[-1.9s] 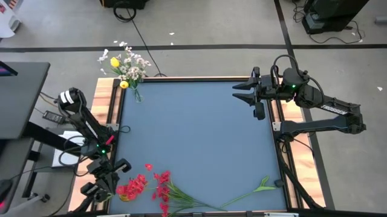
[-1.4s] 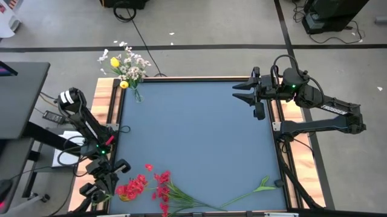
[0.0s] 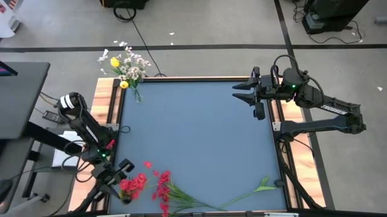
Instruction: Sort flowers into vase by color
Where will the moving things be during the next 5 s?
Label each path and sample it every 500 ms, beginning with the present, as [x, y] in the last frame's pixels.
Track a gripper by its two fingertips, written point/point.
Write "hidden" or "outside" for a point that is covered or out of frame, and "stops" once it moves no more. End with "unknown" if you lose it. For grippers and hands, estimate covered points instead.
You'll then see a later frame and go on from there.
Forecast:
robot's left gripper: [125, 194]/[119, 200] [116, 187]/[109, 193] [125, 159]/[122, 167] [142, 159]/[138, 167] [181, 126]/[180, 133] [187, 99]/[188, 104] [182, 100]/[183, 105] [177, 104]/[178, 109] [173, 109]/[175, 114] stops
robot's right gripper: [233, 95]/[232, 88] [233, 95]/[232, 88] [233, 95]/[233, 88] [233, 95]/[233, 88] [233, 95]/[233, 88] [233, 95]/[233, 88] [232, 90]/[232, 82] [203, 124]/[205, 122] [216, 166]/[221, 167] [245, 188]/[250, 185] [257, 187]/[256, 180]

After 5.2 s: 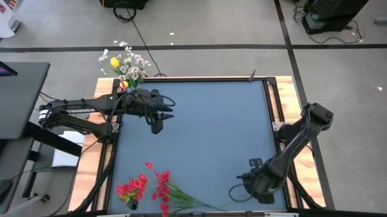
black tulip with green leaves: [256, 190] [256, 191] [247, 189] [231, 186] [215, 169] [199, 143] [192, 132] [192, 131] [176, 122] [160, 91] [158, 89]
robot's left gripper: [173, 110]/[173, 116] [172, 110]/[173, 115] [172, 111]/[173, 116] [172, 111]/[173, 116] [176, 112]/[175, 118] [183, 126]/[181, 132] [189, 122]/[187, 128] [185, 129]/[185, 129] [170, 119]/[170, 119] [163, 99]/[163, 100] [163, 98]/[163, 98]
robot's right gripper: [258, 190]/[256, 182] [260, 196]/[257, 186] [261, 192]/[259, 186] [236, 197]/[237, 195] [198, 157]/[199, 158] [188, 134]/[188, 135] [189, 131]/[190, 133] [185, 126]/[188, 131] [208, 93]/[206, 95] [244, 103]/[242, 97] [262, 97]/[261, 97]

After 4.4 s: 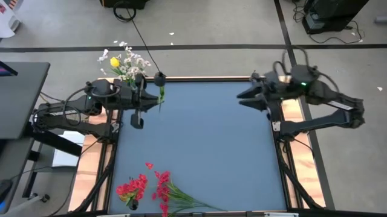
black tulip with green leaves: [160, 92] [160, 89] [153, 90] [138, 107] [122, 127] [106, 148] [109, 177] [89, 185] [85, 191] [91, 196] [98, 202]
robot's left gripper: [164, 100]/[164, 100] [163, 98]/[163, 99] [161, 98]/[161, 98] [133, 120]/[132, 121] [99, 151]/[99, 152] [120, 152]/[120, 152] [122, 172]/[122, 172] [98, 183]/[98, 183] [99, 198]/[99, 198] [107, 204]/[107, 204] [113, 201]/[110, 202]
robot's right gripper: [239, 105]/[236, 99] [258, 99]/[258, 97] [264, 96]/[263, 94] stops

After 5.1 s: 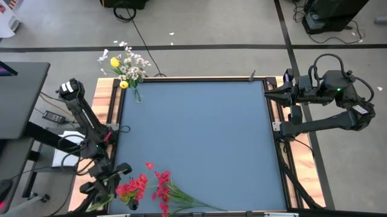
black tulip with green leaves: [100, 203] [101, 196] [102, 190] [100, 186] [96, 186] [93, 185] [95, 182] [101, 178] [107, 174] [106, 162] [110, 171]
robot's left gripper: [115, 199]/[110, 202] [118, 196]/[106, 203] [119, 193]/[113, 197] [111, 194]/[110, 194] [105, 196]/[104, 196] [106, 192]/[105, 192] [105, 191]/[104, 191] [111, 189]/[109, 190] [119, 183]/[103, 192] [121, 170]/[104, 182] [123, 177]/[106, 188]

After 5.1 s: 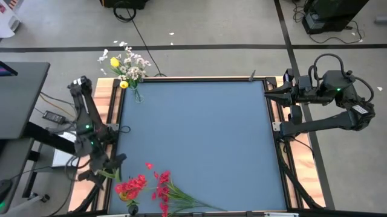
robot's left gripper: [121, 181]/[103, 190] [124, 177]/[107, 186] [112, 162]/[96, 174] [111, 141]/[98, 154] [136, 126]/[129, 144] [169, 98]/[170, 116] [175, 98]/[178, 113] [171, 102]/[174, 117] [167, 106]/[169, 120] [164, 107]/[166, 121] [164, 107]/[166, 122]
robot's right gripper: [263, 96]/[263, 94] [263, 96]/[263, 94] [263, 96]/[263, 94] [263, 96]/[263, 94] [264, 96]/[263, 94] [263, 96]/[263, 94] [260, 76]/[260, 73] [207, 135]/[208, 133] [201, 184]/[201, 183] [208, 213]/[208, 209] [200, 204]/[198, 196]

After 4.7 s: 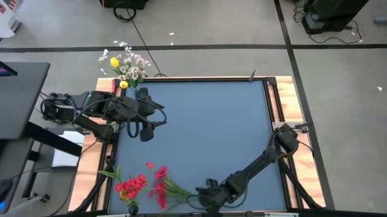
red flower bunch with green stems: [178, 191] [175, 190] [175, 190] [175, 187] [181, 149] [186, 112] [187, 79] [181, 52] [175, 48] [178, 42] [194, 48]
robot's left gripper: [164, 107]/[166, 122] [164, 107]/[166, 122] [163, 107]/[165, 122] [163, 107]/[165, 122] [157, 101]/[161, 114] [155, 95]/[160, 108] [166, 91]/[169, 104] [186, 84]/[187, 99] [197, 87]/[198, 94] [187, 83]/[187, 84] [187, 85]/[188, 86]
robot's right gripper: [205, 213]/[205, 205] [196, 198]/[194, 190] [189, 197]/[188, 189] [192, 189]/[192, 188] [197, 165]/[197, 165] [201, 132]/[201, 132] [204, 98]/[204, 98] [195, 75]/[195, 75] [191, 78]/[191, 78] [192, 79]/[195, 73] [186, 82]/[193, 69]

